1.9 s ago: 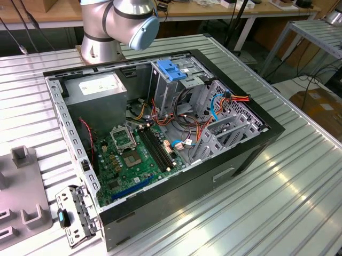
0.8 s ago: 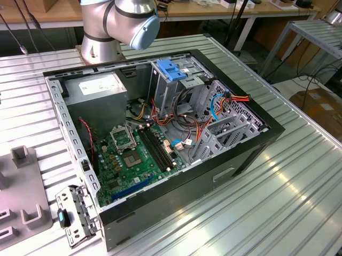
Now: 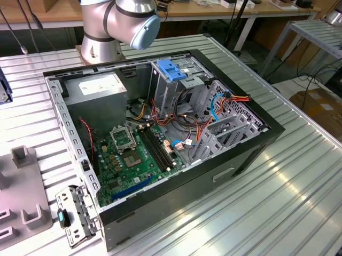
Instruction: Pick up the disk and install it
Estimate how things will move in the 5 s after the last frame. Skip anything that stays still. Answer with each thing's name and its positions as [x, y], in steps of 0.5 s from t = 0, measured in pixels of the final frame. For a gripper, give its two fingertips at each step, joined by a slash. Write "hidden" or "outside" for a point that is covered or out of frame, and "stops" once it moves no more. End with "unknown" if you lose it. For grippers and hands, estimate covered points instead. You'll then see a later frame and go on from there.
hard disk in blue caddy: [3, 86] [4, 79] [5, 71] [7, 64] [10, 58] [13, 54] [16, 52] [20, 51] [27, 50] [32, 49] [37, 48]
gripper: outside outside outside outside outside outside outside outside outside outside/[1, 42] [7, 31]/[9, 41]

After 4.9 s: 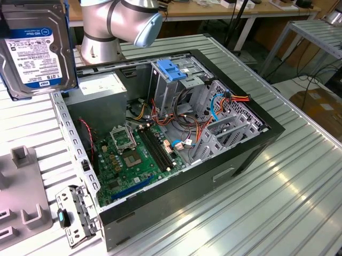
hard disk in blue caddy: [36, 49] [41, 48] [46, 47] [50, 46] [52, 46] [53, 46] [56, 45] [61, 44] [67, 44] [73, 43] [79, 43]
gripper: [6, 32]/[8, 41] [14, 31]/[17, 40] [22, 30]/[24, 39] [29, 30]/[32, 39] [31, 30]/[34, 38] [31, 29]/[34, 38] [36, 29]/[39, 38] [41, 29]/[45, 37] [48, 28]/[51, 37] [54, 27]/[58, 36] [60, 27]/[64, 35]

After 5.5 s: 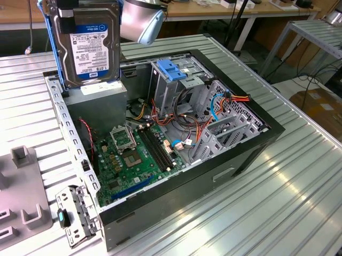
hard disk in blue caddy: [85, 42] [91, 41] [97, 41] [103, 40] [109, 39] [115, 39] [120, 39] [126, 38] [131, 38] [136, 37] [140, 37]
gripper: [67, 26]/[72, 34] [74, 26]/[79, 34] [81, 25]/[86, 33] [87, 25]/[92, 32] [93, 24]/[98, 32] [99, 24]/[105, 31] [104, 23]/[110, 30] [110, 23]/[116, 30] [116, 22]/[122, 29] [122, 22]/[128, 29] [126, 21]/[132, 28]

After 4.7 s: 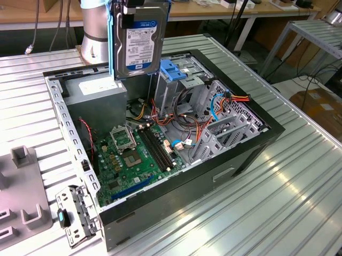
hard disk in blue caddy: [137, 37] [142, 37] [147, 36] [151, 36] [152, 36] [153, 36] [154, 37] [155, 38] [156, 39] [157, 40] [158, 41]
gripper: [124, 21]/[130, 28] [128, 21]/[134, 28] [134, 21]/[141, 27] [138, 20]/[144, 27] [139, 20]/[146, 27] [139, 20]/[146, 27] [140, 21]/[147, 28] [141, 22]/[148, 29] [142, 23]/[149, 30] [143, 24]/[150, 31] [144, 25]/[151, 32]

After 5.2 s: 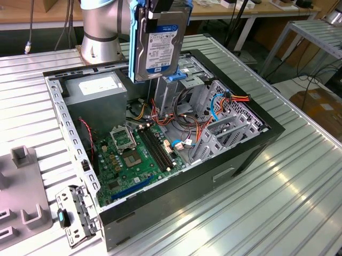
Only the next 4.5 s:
hard disk in blue caddy: [158, 41] [159, 41] [160, 42] [161, 43] [162, 45] stops
gripper: [145, 26]/[152, 33] [145, 26]/[152, 33] [146, 27]/[153, 34] [147, 28]/[154, 35] [148, 29]/[155, 36] [150, 31]/[158, 39] stops

